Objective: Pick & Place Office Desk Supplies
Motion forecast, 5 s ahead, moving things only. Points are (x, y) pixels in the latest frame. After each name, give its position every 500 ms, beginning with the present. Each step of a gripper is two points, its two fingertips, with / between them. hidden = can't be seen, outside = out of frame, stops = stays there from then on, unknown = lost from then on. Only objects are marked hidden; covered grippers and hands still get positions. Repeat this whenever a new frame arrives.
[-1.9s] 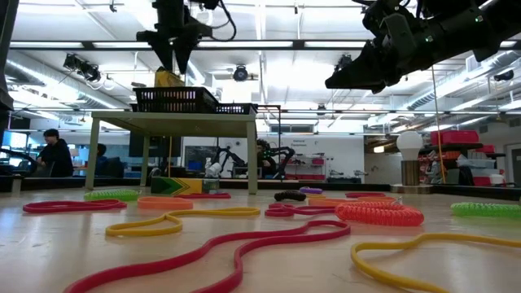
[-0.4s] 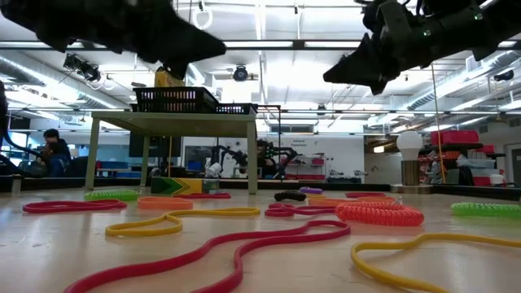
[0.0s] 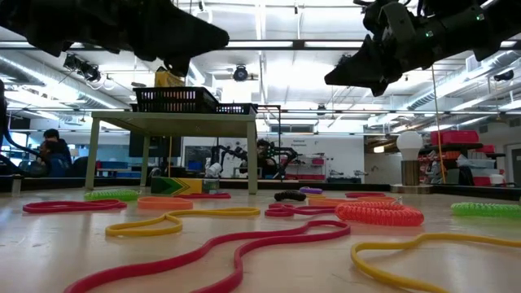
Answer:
orange rubber band: (375, 200) (375, 200) (375, 200) (375, 200) (375, 200) (375, 200) (375, 200) (375, 200) (370, 194) (363, 186) (344, 151)
robot's left gripper: (229, 40)/(227, 37) (225, 45)/(224, 43) (229, 31)/(228, 28) (209, 37)/(207, 34) (189, 144)/(188, 144) (219, 152)/(218, 152) (220, 151)/(219, 151) (221, 149)/(220, 149) (215, 152)/(214, 151) (187, 114)/(187, 113) (190, 121)/(189, 121)
robot's right gripper: (325, 79)/(325, 80) (325, 79)/(325, 80) (325, 79)/(325, 80) (325, 79)/(325, 79) (325, 79)/(325, 79) (328, 61)/(328, 61) (412, 76)/(412, 76) (399, 169)/(399, 168) (366, 200)/(367, 197) (364, 201)/(365, 200) (335, 131)/(335, 131)

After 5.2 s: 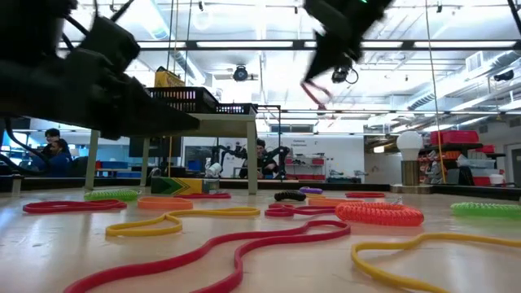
orange rubber band: (316, 94) (260, 89) (243, 102) hidden hidden hidden hidden hidden hidden hidden hidden
black spiral hair tie: (290, 196) (290, 196) (290, 196) (290, 196) (290, 196) (290, 196) (290, 196) (290, 196) (290, 196) (290, 196) (278, 194)
robot's left gripper: (199, 126)/(199, 125) (210, 128)/(210, 127) (210, 127)/(210, 127) (217, 130)/(217, 130) (215, 131)/(215, 131) (215, 112)/(215, 112) (132, 132)/(131, 131) (112, 168)/(114, 164) (110, 179)/(106, 180) (109, 190)/(95, 196) (119, 185)/(104, 189)
robot's right gripper: (303, 81)/(303, 81) (252, 74)/(252, 74) (233, 89)/(234, 90) (235, 84)/(241, 87) (273, 70)/(273, 70) (317, 87)/(317, 87) (320, 96)/(320, 96) (322, 110)/(322, 110) (328, 121)/(328, 122) (301, 180)/(306, 181) (287, 199)/(289, 199)

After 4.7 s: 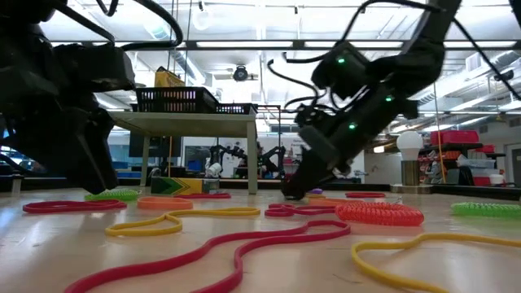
black spiral hair tie: (292, 192) (269, 195) (264, 195) (260, 195) (261, 195) (262, 195) (262, 195) (263, 195) (264, 191) (260, 173) (252, 152)
robot's left gripper: (113, 188)/(99, 193) (138, 173)/(128, 175) (160, 178)/(153, 180) (168, 189)/(159, 194) (181, 184)/(179, 187) (231, 158)/(235, 156) (234, 148)/(233, 149) (212, 148)/(214, 145) (218, 163)/(222, 159) (229, 162)/(236, 150) (232, 158)/(237, 146)
robot's right gripper: (288, 194)/(293, 195) (287, 197)/(287, 197) (284, 189)/(288, 189) (273, 194)/(277, 197) (274, 189)/(274, 189) (257, 135)/(257, 135) (271, 176)/(278, 178) (268, 192)/(275, 195) (266, 196)/(267, 196) (256, 151)/(257, 150) (250, 138)/(251, 137)

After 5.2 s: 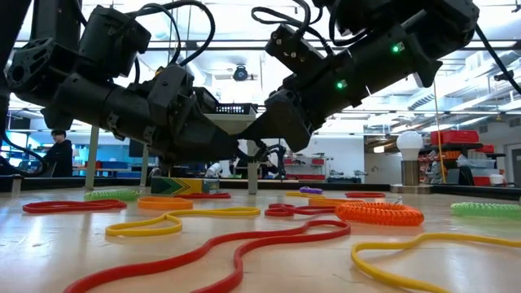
black spiral hair tie: (251, 150) (249, 151) (243, 155) (212, 121) (199, 15) (180, 42) (159, 73) hidden hidden hidden hidden
robot's left gripper: (233, 155)/(237, 146) (236, 146)/(236, 144) (231, 148)/(232, 147) (203, 110)/(203, 110) (190, 7)/(191, 6) (178, 49)/(178, 49) (164, 91)/(165, 90) (154, 100)/(162, 100) (137, 61)/(145, 60) (156, 53)/(156, 53) (167, 49)/(167, 49)
robot's right gripper: (246, 133)/(247, 132) (245, 133)/(246, 132) (242, 136)/(250, 131) (250, 134)/(255, 130) (250, 143)/(250, 143) (247, 142)/(248, 142) (247, 143)/(247, 143) (247, 143)/(247, 143) (247, 143)/(247, 143) (244, 139)/(244, 139) (248, 147)/(248, 146)

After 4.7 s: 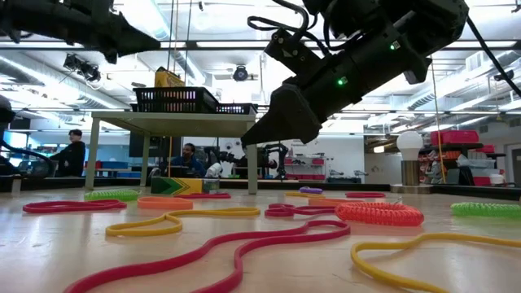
red rubber band: (74, 206) (74, 206) (74, 206) (74, 206) (74, 206) (74, 206) (74, 206) (74, 206) (99, 173) (204, 46) (232, 69)
robot's left gripper: (162, 48)/(162, 48) (174, 55)/(173, 54) (202, 72)/(202, 71) (235, 114)/(235, 113) (227, 168)/(222, 169) (164, 193)/(153, 200) (140, 183)/(124, 188) (88, 210)/(65, 217) (84, 191)/(83, 191) (225, 26)/(225, 25) (229, 68)/(229, 68)
robot's right gripper: (244, 139)/(244, 139) (262, 134)/(263, 134) (355, 114)/(355, 114) (369, 141)/(370, 143) (357, 165)/(361, 165) (354, 162)/(358, 162) stops

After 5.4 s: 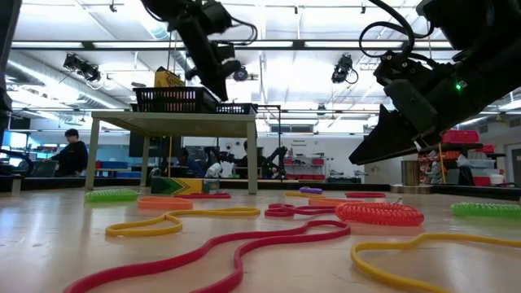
red rubber band: (223, 103) (223, 102) (223, 100) (224, 96) (225, 93) (227, 103) hidden hidden hidden hidden hidden
robot's left gripper: (226, 99)/(226, 99) (228, 96)/(232, 97) (219, 95)/(226, 96) (218, 96)/(226, 99) (224, 82)/(227, 91) (223, 96)/(231, 98) (219, 103)/(233, 96) (221, 100)/(234, 94) (222, 100)/(233, 96) (227, 96)/(229, 96) (224, 93)/(228, 94)

